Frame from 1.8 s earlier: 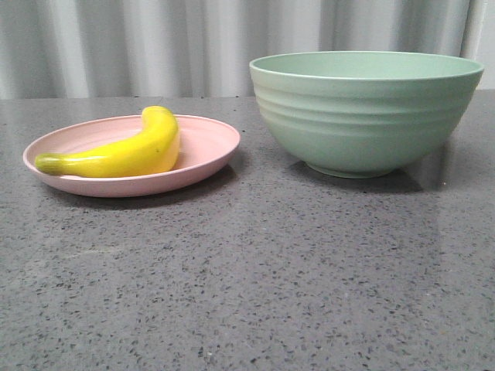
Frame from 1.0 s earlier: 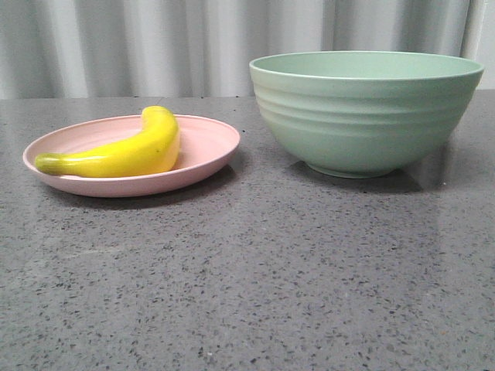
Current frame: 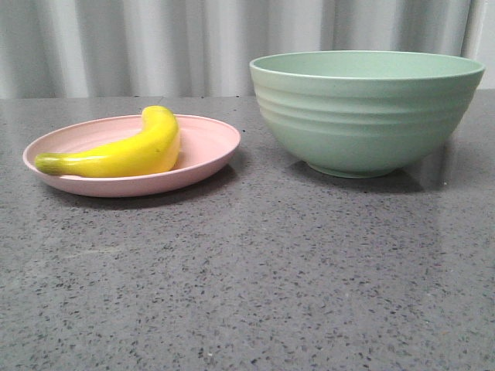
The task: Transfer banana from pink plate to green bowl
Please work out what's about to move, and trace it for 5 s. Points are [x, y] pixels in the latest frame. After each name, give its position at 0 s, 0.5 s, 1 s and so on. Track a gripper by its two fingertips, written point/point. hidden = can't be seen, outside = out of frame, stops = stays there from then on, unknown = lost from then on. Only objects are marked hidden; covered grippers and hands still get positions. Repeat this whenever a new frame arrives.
black robot gripper: outside outside outside outside outside outside outside outside outside [90, 103]/[152, 98] [105, 151]/[167, 158]

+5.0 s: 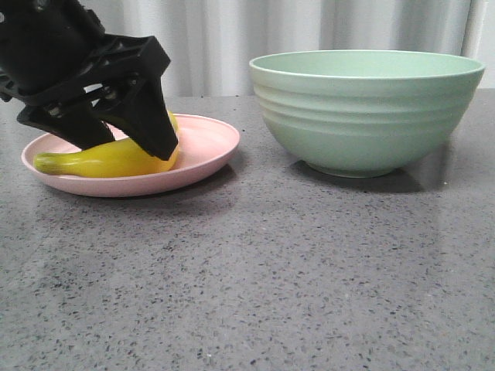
yellow banana: [125, 151] [125, 151] [125, 151] [118, 151] [138, 38] [237, 18] [248, 23] [259, 28] [282, 43] [314, 64] [346, 85]
black robot gripper: [105, 151]/[167, 158] [108, 151]/[156, 157] [114, 162]/[158, 172] [113, 162]/[153, 172] [136, 52]/[176, 65] [256, 35]/[288, 49] [270, 30]/[301, 42] [283, 25]/[314, 36] [302, 23]/[337, 33] [323, 22]/[365, 32] [345, 21]/[394, 31]

